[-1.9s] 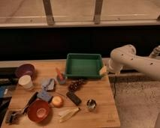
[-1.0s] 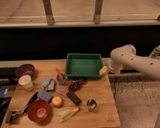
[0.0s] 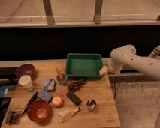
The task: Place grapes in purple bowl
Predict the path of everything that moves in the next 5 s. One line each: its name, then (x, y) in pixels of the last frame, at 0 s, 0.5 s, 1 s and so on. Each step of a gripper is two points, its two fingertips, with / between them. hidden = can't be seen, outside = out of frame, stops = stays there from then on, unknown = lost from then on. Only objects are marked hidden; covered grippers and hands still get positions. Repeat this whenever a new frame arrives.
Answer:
robot's right gripper: (101, 74)/(115, 74) (98, 75)/(113, 74) (84, 77)/(98, 73) (71, 81)/(84, 74) (71, 82)/(85, 76) (65, 88)/(79, 82) (66, 86)/(79, 81) (68, 83)/(81, 79) (70, 86)/(83, 83) (73, 86)/(79, 85) (74, 87)/(78, 86)

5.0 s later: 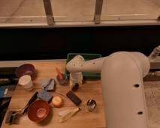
bunch of dark grapes: (76, 85) (76, 84) (77, 79) (71, 68) (64, 61) (60, 58) (58, 57) (49, 56) (38, 57) (30, 59) (27, 61)
robot's right gripper: (74, 87)/(78, 86) (74, 86)/(79, 84) (76, 79)/(81, 77) (72, 68)/(76, 66) (61, 59)/(65, 57) (61, 59)/(65, 57) (60, 58)/(63, 56) (47, 57)/(51, 54) (37, 58)/(41, 55) (30, 61)/(33, 58) (28, 63)/(30, 60)

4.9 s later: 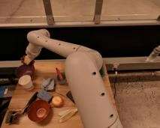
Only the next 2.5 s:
bunch of dark grapes: (28, 61) (27, 61) (26, 63) (25, 65) (26, 67) (27, 69)
robot's right gripper: (28, 63)/(31, 60) (27, 63)/(30, 60) (25, 64)/(28, 61) (21, 68)/(30, 59) (19, 69)/(29, 58) (20, 64)/(30, 54)

